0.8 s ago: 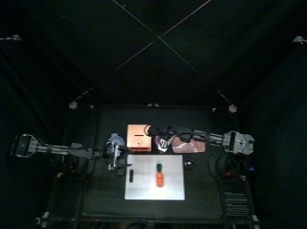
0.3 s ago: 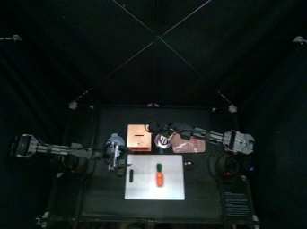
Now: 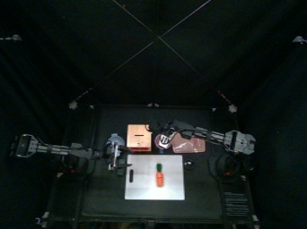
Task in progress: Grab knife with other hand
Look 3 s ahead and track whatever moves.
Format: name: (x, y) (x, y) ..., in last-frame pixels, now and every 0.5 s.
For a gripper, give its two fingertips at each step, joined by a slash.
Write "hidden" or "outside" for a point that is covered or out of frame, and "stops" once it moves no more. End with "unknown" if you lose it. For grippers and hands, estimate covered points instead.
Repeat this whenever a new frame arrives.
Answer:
red plastic knife: hidden (167, 138) (166, 147) (163, 155) (161, 161) (160, 163) (161, 164)
robot's left gripper: (132, 152)/(130, 164) (132, 152)/(130, 164) (132, 152)/(130, 164) (132, 153)/(131, 165) (138, 157)/(137, 168) (147, 160)/(146, 172) (149, 165)/(148, 169)
robot's right gripper: (162, 145)/(163, 144) (168, 137)/(169, 135) (171, 146)/(172, 144) (171, 156)/(171, 155) (168, 163)/(168, 161) stops

